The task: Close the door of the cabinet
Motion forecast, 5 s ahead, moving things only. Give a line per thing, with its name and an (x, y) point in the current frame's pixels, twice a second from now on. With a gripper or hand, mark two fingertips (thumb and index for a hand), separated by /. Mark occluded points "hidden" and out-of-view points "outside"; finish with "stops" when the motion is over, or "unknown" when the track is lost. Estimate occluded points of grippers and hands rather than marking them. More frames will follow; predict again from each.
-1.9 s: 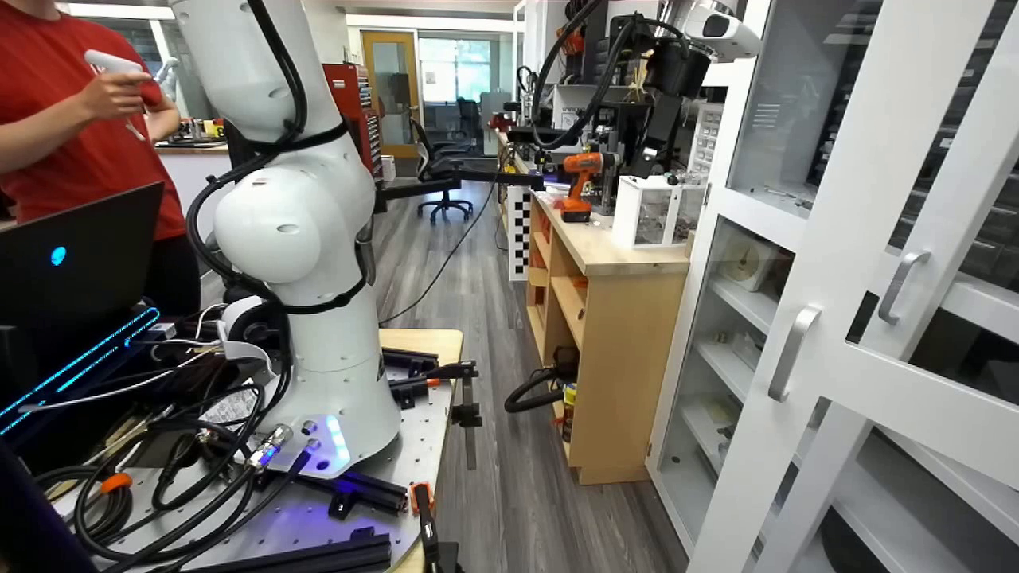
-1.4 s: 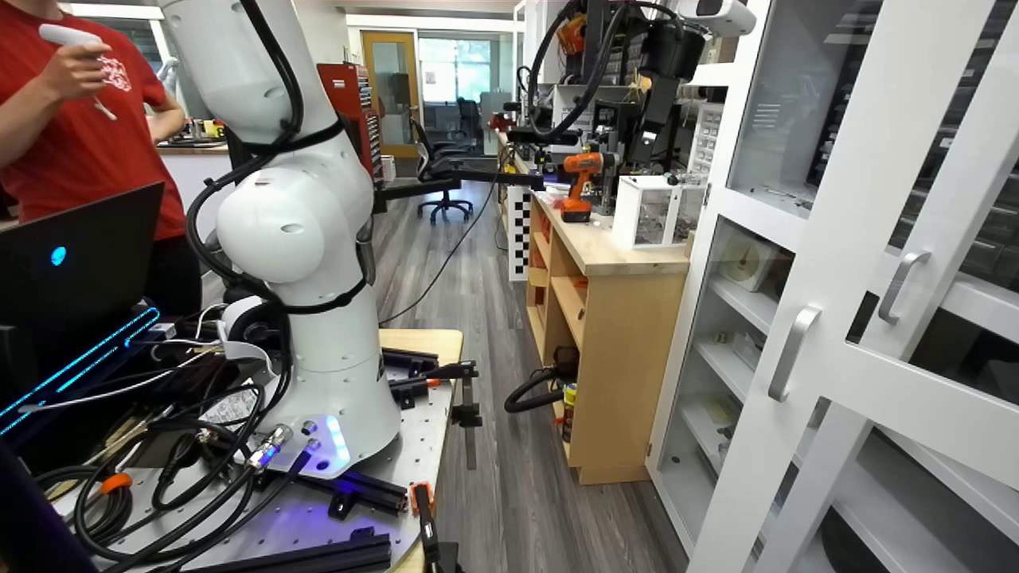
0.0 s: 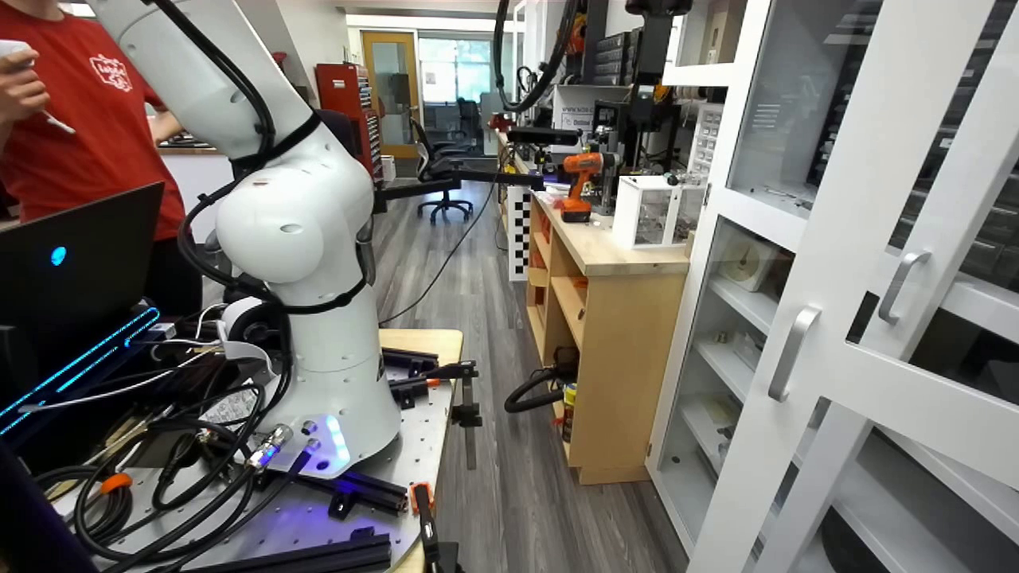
human hand on the left: (32, 53)/(40, 62) (14, 87)/(25, 101) (23, 97)/(37, 111) (72, 69)/(90, 79) (102, 45)/(122, 53) (87, 38)/(103, 50) (87, 43)/(97, 62) (94, 57)/(102, 77) (100, 70)/(108, 90) (109, 86)/(118, 104) (127, 56)/(146, 67)
gripper: (643, 121)/(639, 116) (656, 143)/(652, 131) (683, 169)/(673, 149) (690, 199)/(668, 171) (690, 204)/(668, 176) (696, 204)/(674, 175) (725, 206)/(691, 175) (757, 225)/(704, 190) (781, 247)/(713, 211) (804, 264)/(725, 228) (803, 282)/(727, 243)

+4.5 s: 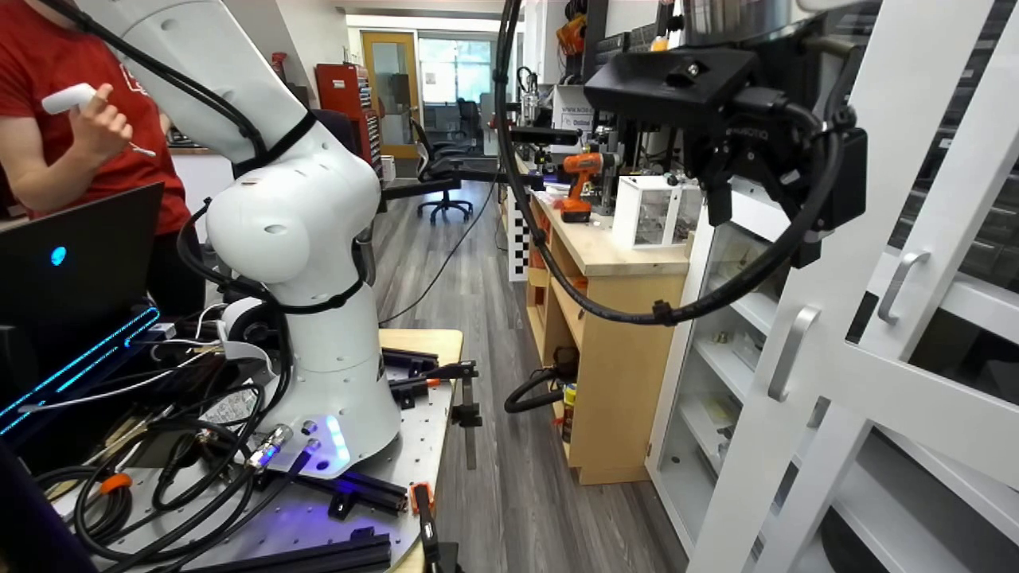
human hand on the left: (108, 88)/(116, 107) (126, 58)/(145, 69) (132, 65)/(148, 78) (137, 76)/(150, 90) (149, 83)/(160, 98) (165, 91)/(176, 105) (170, 95)/(179, 109) (166, 94)/(176, 107) (161, 91)/(172, 104) (157, 89)/(170, 100) (179, 92)/(194, 101)
gripper: (803, 262)/(724, 226) (803, 282)/(727, 243) (808, 283)/(728, 244) (825, 301)/(735, 258) (816, 325)/(728, 278) (808, 338)/(723, 292) (808, 346)/(726, 301) (849, 355)/(753, 318) (834, 357)/(780, 335) (805, 342)/(790, 336) (807, 340)/(791, 334)

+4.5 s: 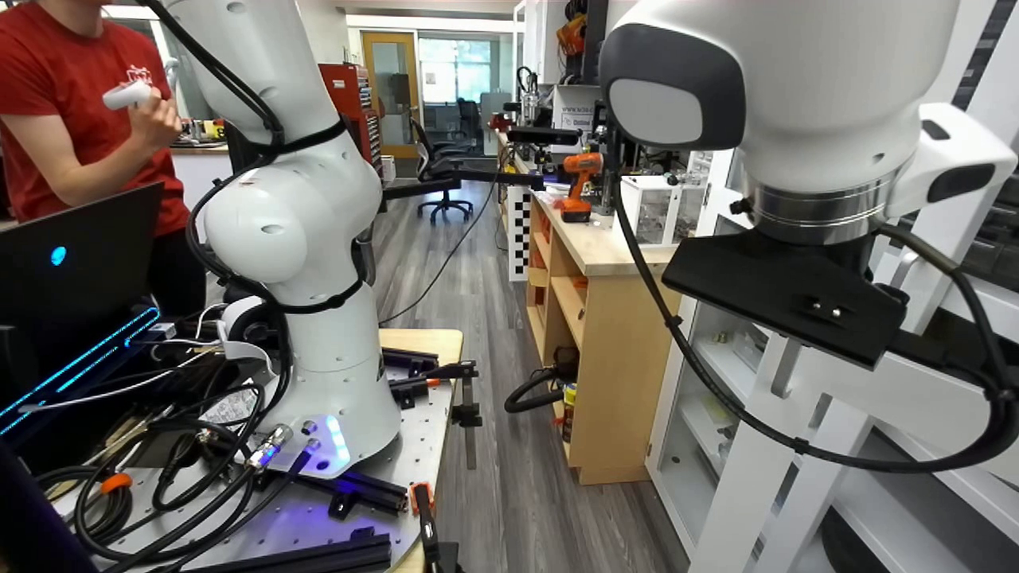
white glass-paneled cabinet door: (912, 331) (916, 331) (921, 331) (927, 332) (941, 337) (958, 346) (974, 358) stops
human hand on the left: (156, 89)/(169, 100) (178, 92)/(192, 101) (199, 94)/(215, 101) (223, 99)/(241, 105) (258, 113)/(275, 119) (287, 135)/(303, 143) outside outside outside outside (283, 103)/(299, 110)
gripper: (805, 342)/(790, 336) (806, 341)/(791, 335) (816, 333)/(802, 328) (834, 323)/(820, 318) (858, 313)/(844, 308) (899, 302)/(886, 297) (943, 296)/(930, 291) (960, 295)/(946, 290) (961, 295)/(943, 289) (964, 298)/(906, 279) (966, 299)/(885, 274)

